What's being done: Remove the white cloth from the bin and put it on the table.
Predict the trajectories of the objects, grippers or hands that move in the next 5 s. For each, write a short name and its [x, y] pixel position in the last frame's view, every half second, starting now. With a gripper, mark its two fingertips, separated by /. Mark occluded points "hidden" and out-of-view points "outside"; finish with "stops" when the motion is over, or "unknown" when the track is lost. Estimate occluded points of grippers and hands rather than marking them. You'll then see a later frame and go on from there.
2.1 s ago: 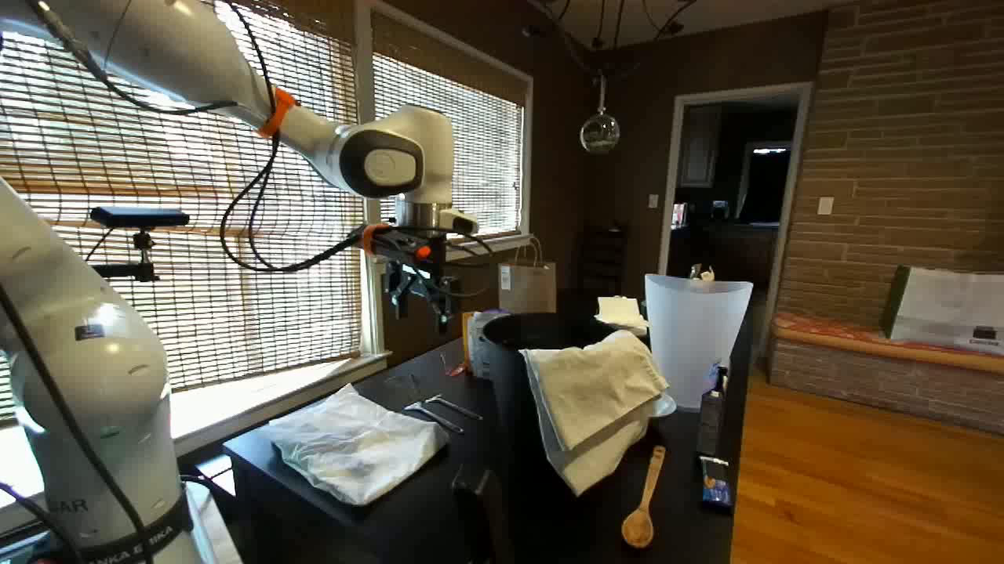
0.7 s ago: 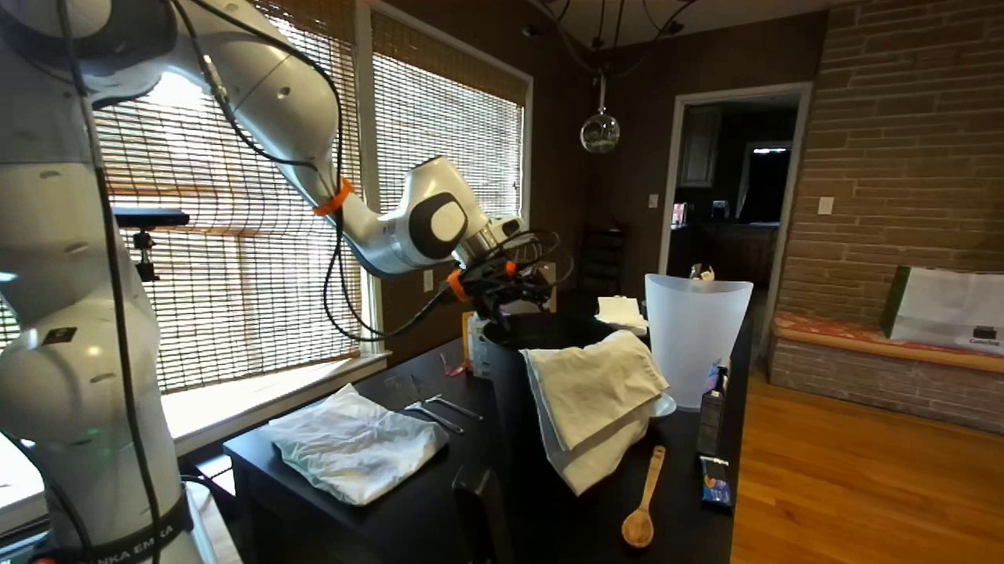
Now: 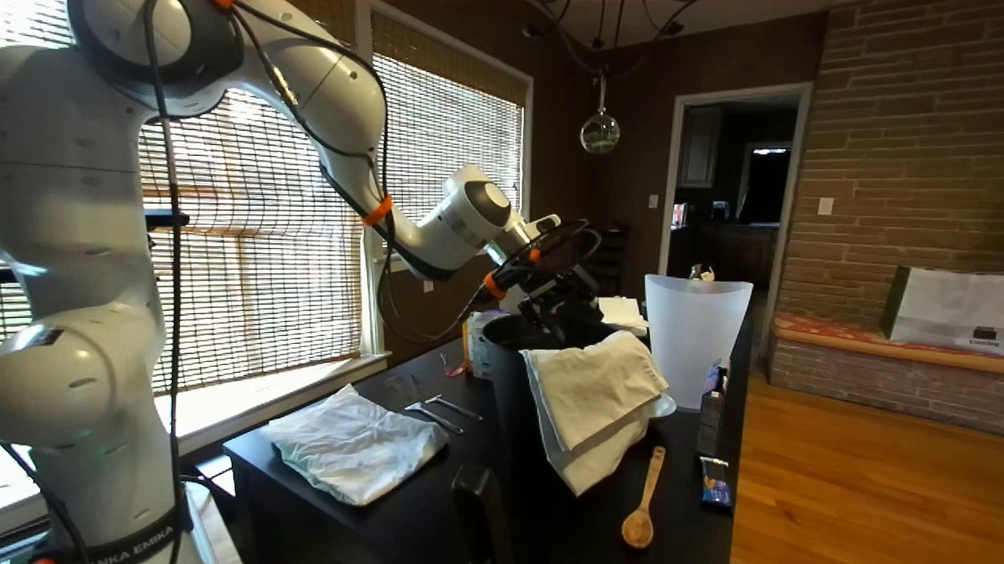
gripper: [600, 318]/[565, 337] [594, 340]/[561, 349] [585, 337]/[554, 346] [576, 340]/[547, 351] [575, 348]/[547, 364] [581, 358]/[554, 377] [581, 363]/[563, 376] [578, 366]/[575, 368] [589, 332]/[589, 332] [592, 332]/[581, 340] [593, 345]/[568, 363]

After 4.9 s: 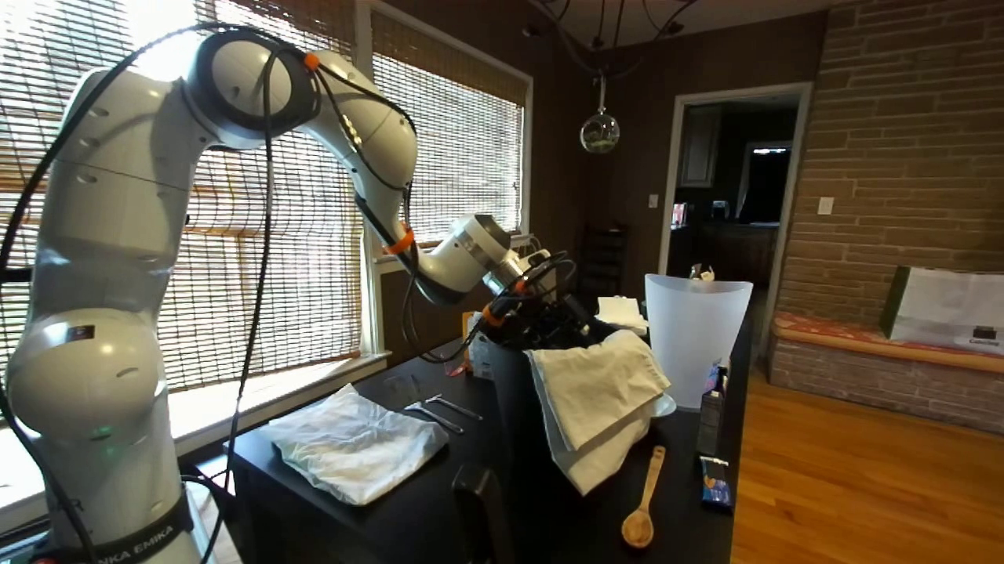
gripper: [593, 344]/[569, 361] [598, 343]/[570, 366] [597, 356]/[572, 378] [593, 363]/[582, 373] [593, 353]/[592, 354] [596, 329]/[595, 330] [592, 326]/[576, 336] [592, 325]/[571, 341] [595, 326]/[576, 342] stops

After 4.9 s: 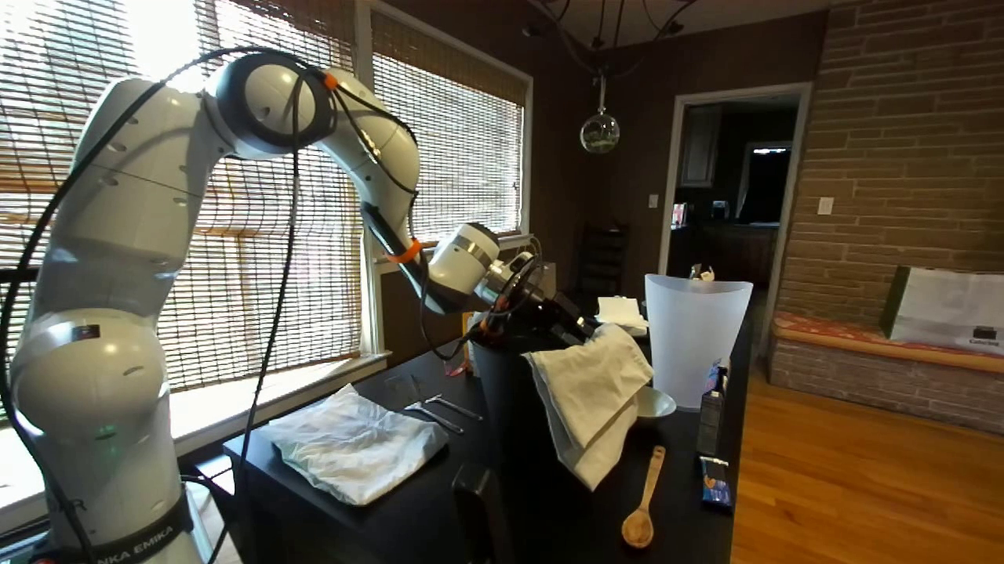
off-white folded cloth: [591, 396] [578, 402] [562, 409] [565, 412] [576, 408] [582, 406] [584, 406] [587, 406] [602, 404] [610, 391] [614, 346]
gripper: [592, 333]/[582, 345] [584, 324]/[571, 344] [585, 335]/[573, 356] [593, 337]/[582, 359] [599, 325]/[589, 346] [602, 327]/[592, 344] [607, 328]/[599, 339] [614, 342]/[607, 350] [621, 341]/[618, 344] [617, 330]/[617, 331] [619, 286]/[618, 287]

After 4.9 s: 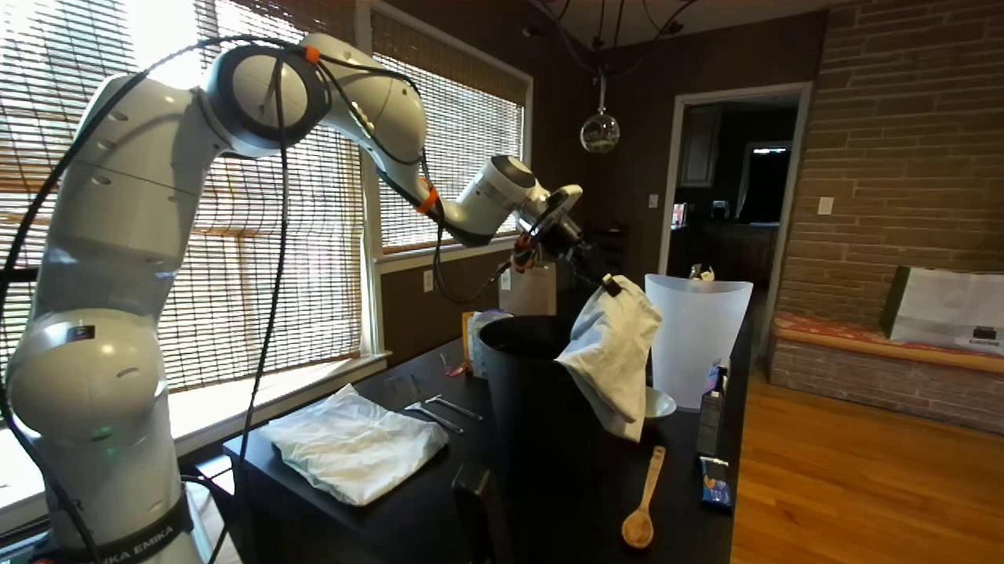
off-white folded cloth: [613, 351] [621, 313] [604, 317] [586, 325] [568, 332] [512, 401] [460, 457] [442, 489] [441, 497] [443, 499] [449, 504]
gripper: [619, 292]/[618, 293] [623, 253]/[622, 254] [636, 208]/[634, 210] [634, 204]/[632, 206] [588, 252]/[586, 253] [538, 310]/[535, 310] [492, 375]/[490, 375] [467, 422]/[465, 422] [460, 436]/[458, 435] [456, 428]/[454, 427] [460, 426]/[452, 418]

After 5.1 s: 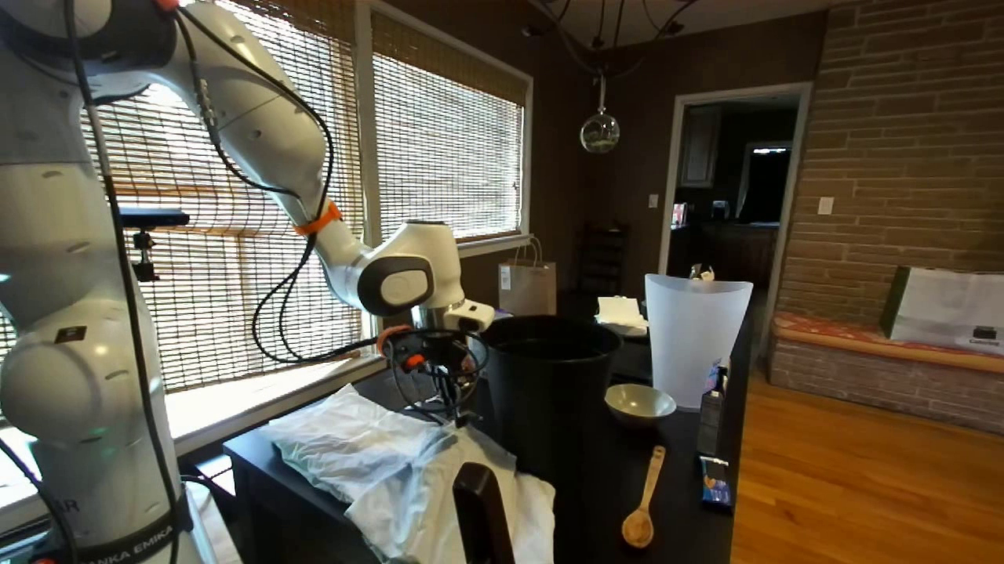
off-white folded cloth: [450, 504] [453, 506] [453, 506] [453, 506] [453, 506] [456, 510] [465, 514] [478, 516] [492, 518] stops
gripper: [463, 425]/[453, 416] [478, 426]/[457, 407] [488, 476]/[473, 462] [493, 507]/[491, 504] [500, 518]/[500, 518] [529, 536]/[528, 536] [544, 544]/[544, 544] [583, 559]/[583, 558] [607, 520]/[599, 510] [607, 464]/[583, 450] [579, 430]/[552, 419]

